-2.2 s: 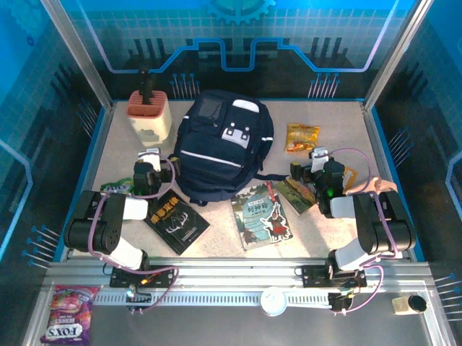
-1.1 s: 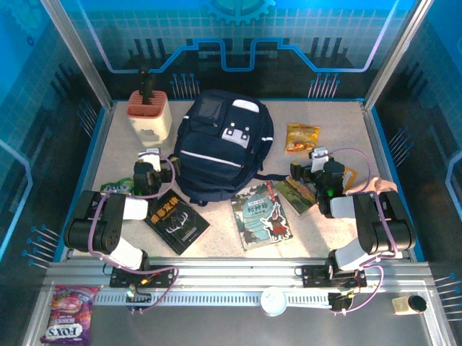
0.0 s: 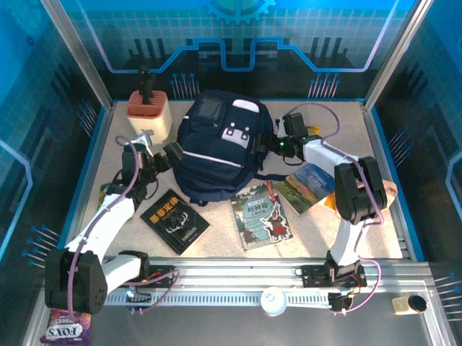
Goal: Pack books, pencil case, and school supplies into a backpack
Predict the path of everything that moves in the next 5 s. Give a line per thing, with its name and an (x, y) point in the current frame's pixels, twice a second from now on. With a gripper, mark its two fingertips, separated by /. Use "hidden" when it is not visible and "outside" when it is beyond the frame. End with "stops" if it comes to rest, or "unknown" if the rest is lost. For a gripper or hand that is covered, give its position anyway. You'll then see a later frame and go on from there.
navy blue backpack: (222, 146) (222, 146) (229, 142) (236, 138) (244, 134) (244, 133) (241, 131) (236, 125) stops
yellow snack bag: (302, 138) (302, 139) (309, 142) (316, 145) (324, 148) stops
left gripper: (177, 144)/(180, 159) (198, 156)/(201, 167) (205, 148)/(208, 158) (211, 139)/(213, 148) (218, 129)/(219, 138) (238, 161)/(238, 171) (252, 171)/(250, 182) (257, 158)/(255, 168) (256, 152)/(254, 160) (256, 149)/(254, 157) (254, 149)/(253, 156)
right gripper: (256, 136)/(256, 150) (259, 133)/(260, 142) (263, 139)/(264, 146) (268, 145)/(269, 151) (272, 152)/(273, 156) (269, 153)/(270, 157) (266, 152)/(267, 156) (263, 138)/(264, 142) (261, 135)/(263, 139) stops

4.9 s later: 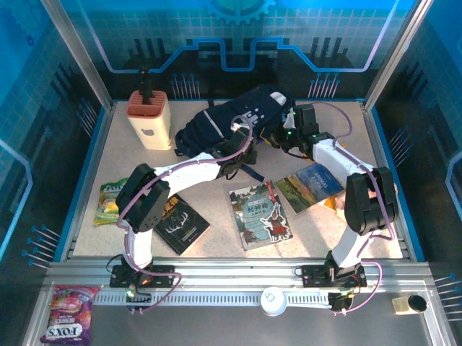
navy blue backpack: (235, 124) (235, 124) (235, 124) (235, 124) (236, 126) (238, 128) (242, 130) (243, 130) (246, 134) (250, 140) (245, 140)
left gripper: (256, 148)/(254, 155) (247, 154)/(246, 162) (223, 160)/(222, 169) (225, 160)/(224, 169) (224, 163)/(223, 171) (222, 169)/(220, 174) (232, 171)/(231, 176) (235, 172)/(233, 177) (228, 174)/(227, 179) (219, 178)/(218, 182) (221, 178)/(220, 182)
right gripper: (261, 133)/(262, 138) (261, 133)/(263, 138) (261, 134)/(263, 138) (261, 134)/(263, 138) (262, 135)/(264, 140) (263, 138)/(265, 143) (254, 152)/(262, 164) (239, 163)/(247, 178) (246, 168)/(248, 173) (257, 168)/(259, 172) (259, 163)/(261, 167)

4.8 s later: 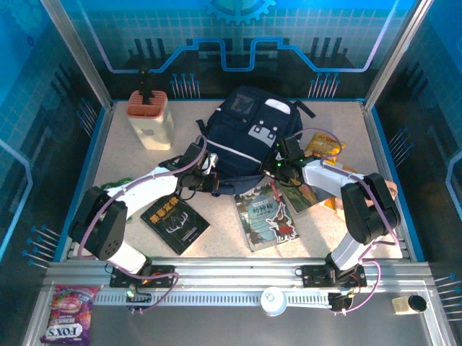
navy blue backpack: (250, 140) (237, 141) (226, 141) (226, 138) (228, 134) (230, 143) stops
left gripper: (219, 179)/(218, 183) (224, 177)/(222, 181) (228, 174)/(226, 178) (230, 167)/(229, 171) (233, 155)/(232, 159) (242, 167)/(239, 176) (241, 179)/(239, 189) (242, 181)/(239, 190) (239, 180)/(237, 188) (235, 180)/(234, 185) (228, 177)/(227, 182)
right gripper: (260, 167)/(262, 172) (258, 156)/(260, 160) (256, 143)/(258, 148) (257, 135)/(261, 141) (259, 148)/(273, 163) (251, 159)/(266, 178) (247, 168)/(262, 186) (246, 171)/(260, 186) (247, 173)/(258, 184) (250, 171)/(256, 179) (259, 160)/(265, 168)

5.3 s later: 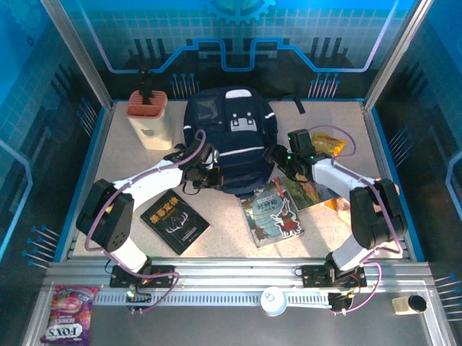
navy blue backpack: (231, 141) (232, 141) (232, 141) (232, 139) (233, 137) (237, 136) (238, 135) (233, 134) (226, 134) stops
left gripper: (223, 176)/(222, 181) (230, 177)/(229, 182) (230, 177)/(230, 182) (229, 177)/(228, 182) (223, 171)/(223, 176) (216, 162)/(216, 168) (212, 153)/(211, 161) (213, 147)/(213, 159) (227, 157)/(227, 172) (239, 180)/(239, 194) (240, 192)/(237, 207)
right gripper: (265, 154)/(271, 161) (245, 169)/(260, 185) (247, 173)/(256, 184) (254, 171)/(258, 177) (262, 167)/(265, 171) (268, 163)/(271, 167) (266, 162)/(269, 167) (252, 165)/(256, 171) (244, 165)/(248, 176) (264, 176)/(264, 189) (268, 190)/(267, 203)

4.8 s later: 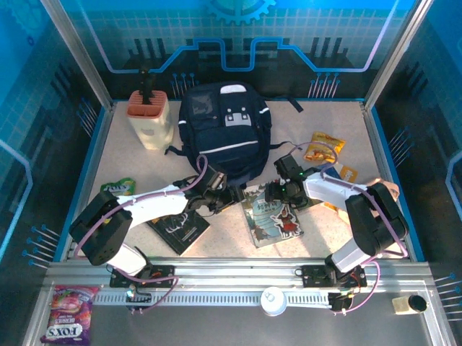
teal illustrated book: (271, 213) (264, 218) (265, 219) (266, 221) (267, 220) (264, 209) (253, 184) (238, 149) (229, 136) (228, 136) (252, 139)
left gripper: (240, 188)/(238, 203) (240, 197)/(235, 213) (241, 200)/(238, 214) (244, 201)/(241, 215) (249, 202)/(247, 212) (247, 193)/(246, 201) (233, 173)/(234, 180) (217, 148)/(220, 153) (214, 134)/(217, 139) (211, 136)/(215, 142) (225, 139)/(226, 149)
right gripper: (266, 187)/(266, 200) (269, 195)/(267, 208) (272, 197)/(270, 209) (274, 199)/(271, 210) (274, 200)/(272, 211) (276, 195)/(274, 206) (278, 182)/(278, 193) (270, 164)/(278, 182) (250, 154)/(254, 173) (247, 152)/(249, 164) (268, 153)/(271, 161)

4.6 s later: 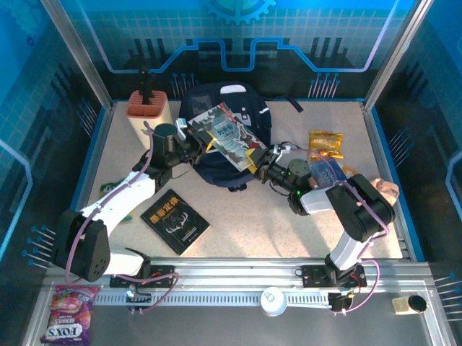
navy blue backpack: (224, 135) (224, 135) (224, 135) (224, 135) (224, 135) (224, 135) (224, 135) (227, 138) (232, 139) (238, 140) (239, 141)
teal illustrated book: (228, 137) (258, 139) (288, 142) (296, 144) (299, 147) (301, 150) (307, 150) (306, 152) (293, 150) (268, 150) (250, 140)
left gripper: (211, 136)/(214, 143) (228, 140)/(229, 150) (246, 144)/(244, 157) (247, 150)/(243, 161) (244, 155)/(238, 163) (241, 161)/(233, 166) (240, 159)/(235, 162) (243, 144)/(239, 147) (248, 142)/(245, 145) (254, 139)/(250, 142) (255, 139)/(251, 142)
right gripper: (248, 152)/(250, 162) (273, 153)/(276, 161) (299, 154)/(302, 160) (306, 156)/(309, 162) (308, 159)/(311, 164) (310, 162)/(313, 167) (315, 163)/(318, 168) (315, 165)/(318, 170) (306, 163)/(309, 168) (279, 158)/(282, 163) (265, 149)/(268, 154)

